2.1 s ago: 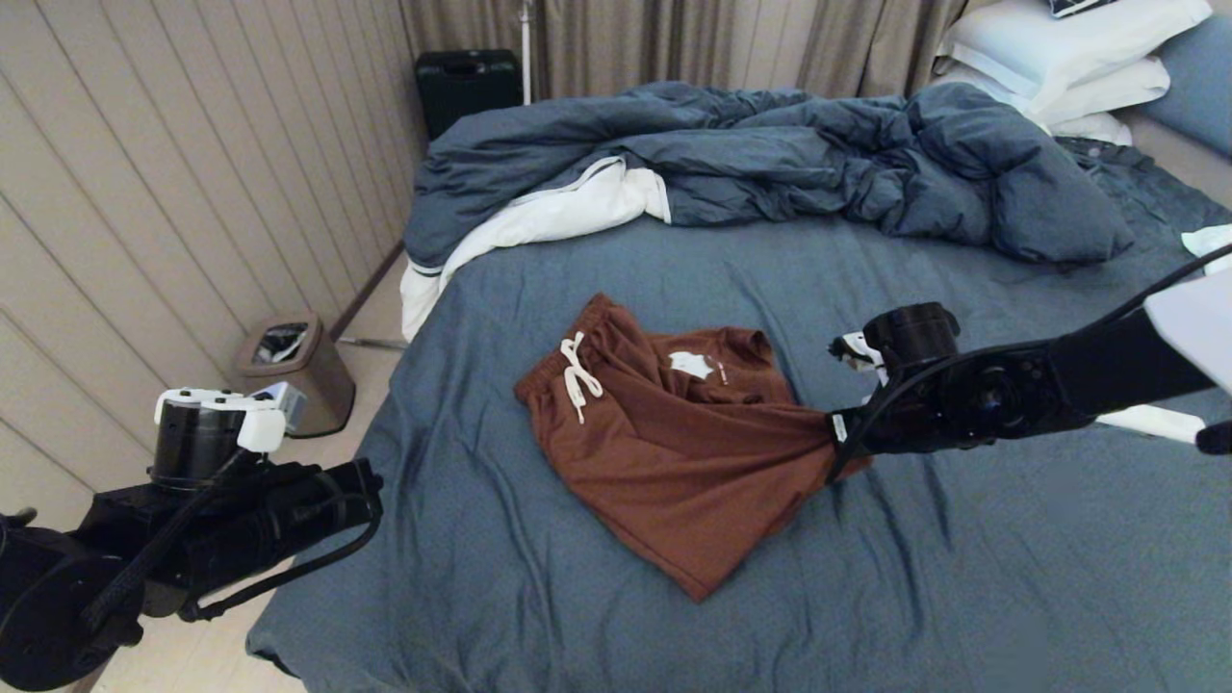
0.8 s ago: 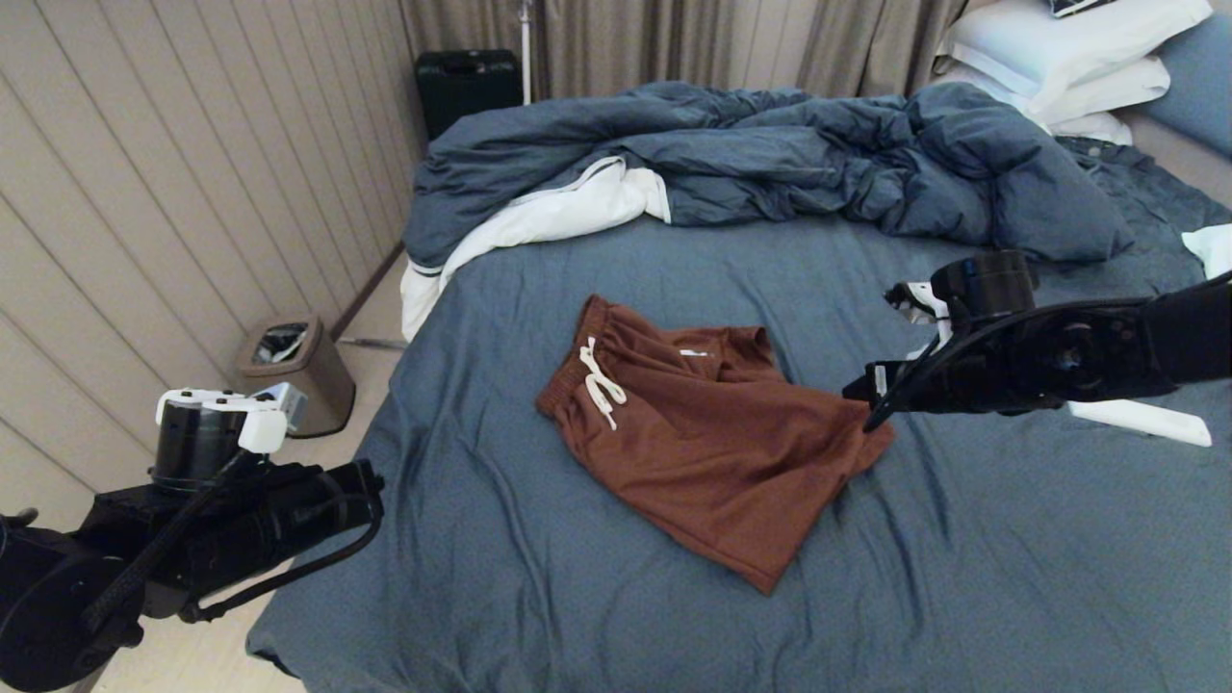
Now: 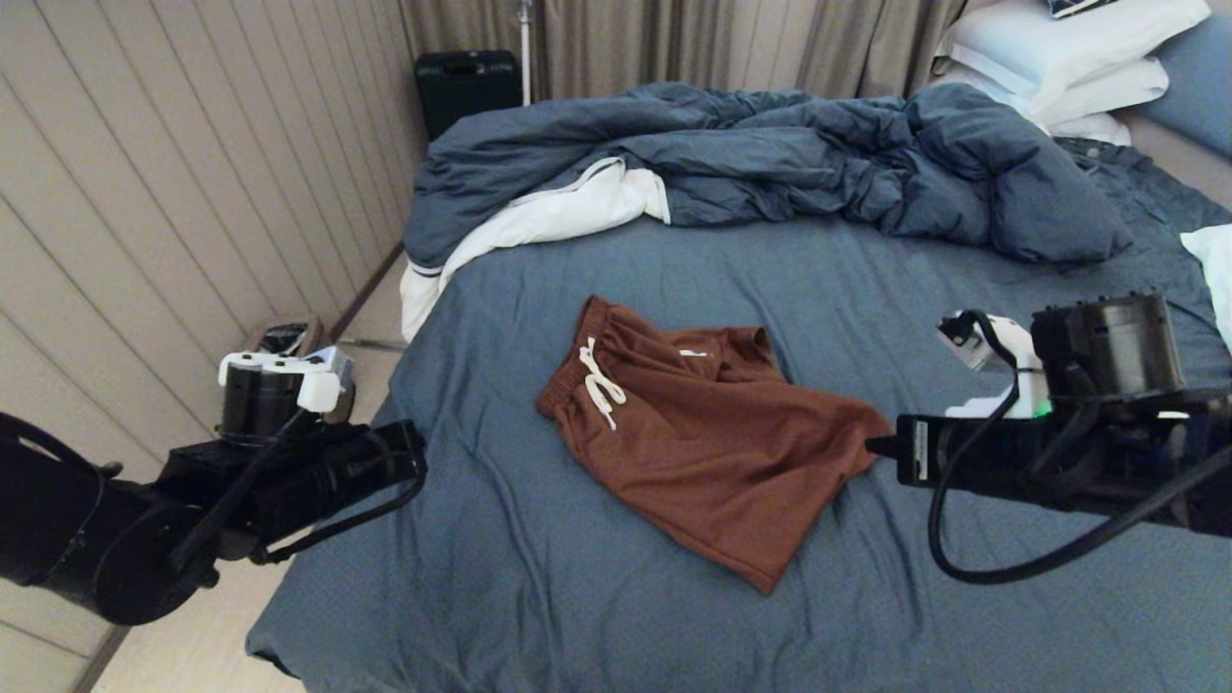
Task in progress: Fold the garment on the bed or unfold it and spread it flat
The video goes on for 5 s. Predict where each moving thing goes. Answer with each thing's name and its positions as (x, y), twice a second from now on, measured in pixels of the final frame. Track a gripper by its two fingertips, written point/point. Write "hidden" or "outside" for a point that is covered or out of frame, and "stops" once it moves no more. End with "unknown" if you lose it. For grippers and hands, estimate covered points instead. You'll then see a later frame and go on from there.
brown drawstring shorts: (706, 433) (706, 433) (706, 433) (706, 433) (706, 433) (706, 434) (704, 436) (685, 446) (650, 460) (611, 474) (579, 486)
robot's left gripper: (417, 451)/(419, 450) (494, 426)/(525, 421) (538, 421)/(593, 415) (522, 406)/(584, 402) (509, 400)/(573, 397) (540, 407)/(568, 406) (556, 405)/(558, 405) (504, 434)/(506, 434) (432, 481)/(434, 481) (385, 526)/(388, 526) (333, 532)/(336, 532)
robot's right gripper: (870, 446)/(873, 447) (851, 470)/(853, 470) (848, 482)/(851, 482) (846, 485)/(849, 485) (844, 488)/(846, 488) (841, 481)/(844, 481) (843, 480)/(845, 480) (844, 481)/(846, 481) (843, 483)/(845, 483) stops

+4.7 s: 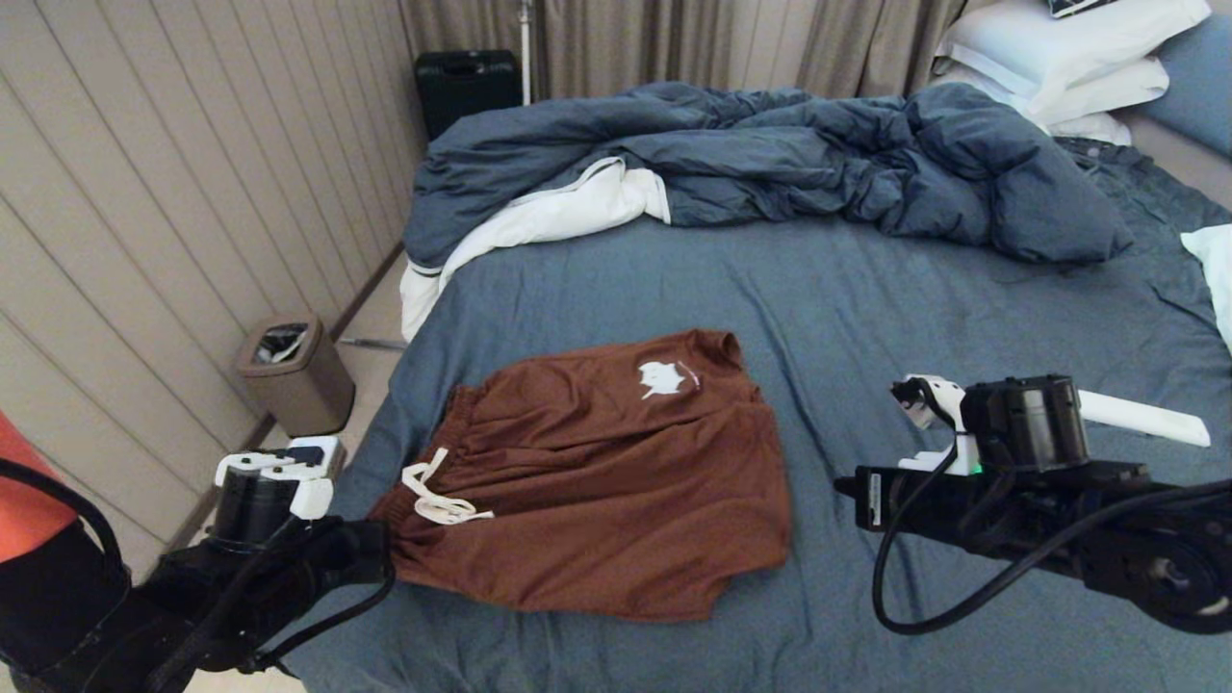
brown drawstring shorts: (595, 479) (571, 489) stops
robot's left gripper: (362, 533)/(364, 533) (319, 528)/(348, 525) (294, 502)/(365, 495) (350, 456)/(369, 453) (390, 488)/(392, 487) (388, 497)/(390, 497) (392, 502)/(393, 502) (398, 510)/(400, 509) (402, 512)/(404, 512) stops
robot's right gripper: (840, 489)/(843, 489) (839, 492)/(842, 492) (839, 493)/(841, 493) (827, 506)/(829, 506) (828, 594)/(830, 594) (791, 614)/(793, 613) (759, 607)/(801, 595) (714, 588)/(772, 573) (688, 592)/(751, 571) (676, 589)/(741, 563) (675, 576)/(739, 537)

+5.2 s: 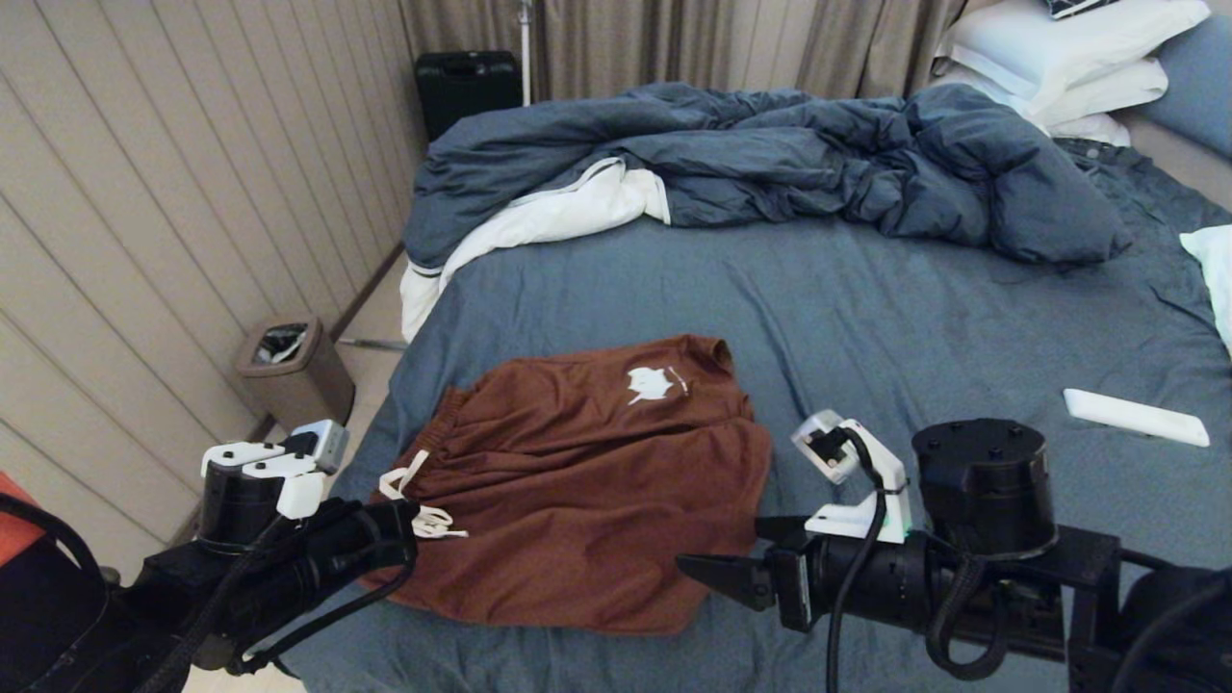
brown drawstring shorts: (572, 491) (573, 492) (575, 494) (577, 496) (578, 497) (580, 498) (584, 500) (597, 507) (606, 517) stops
robot's right gripper: (680, 567)/(744, 527) (672, 557)/(737, 527) (658, 599)/(723, 568) (672, 645)/(735, 601) (681, 681)/(742, 617) (707, 662)/(747, 622) (736, 640)/(738, 638) (793, 663)/(795, 660) (824, 691)/(826, 689) outside/(833, 688) (795, 666)/(844, 623)

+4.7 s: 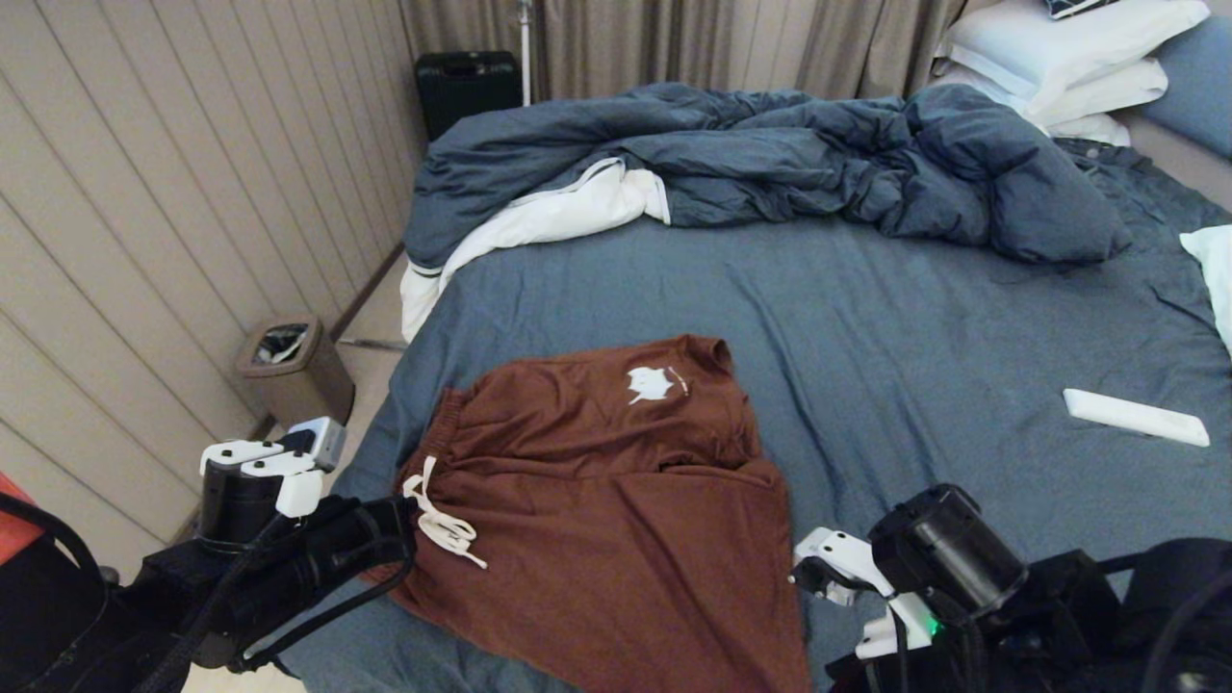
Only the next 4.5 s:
robot's left gripper: (407, 512)/(409, 512) (390, 499)/(392, 498) (264, 417)/(266, 417) outside outside outside outside outside outside outside
robot's right gripper: outside/(838, 679) (804, 625)/(842, 599) (894, 527)/(896, 526) outside outside outside outside outside stops

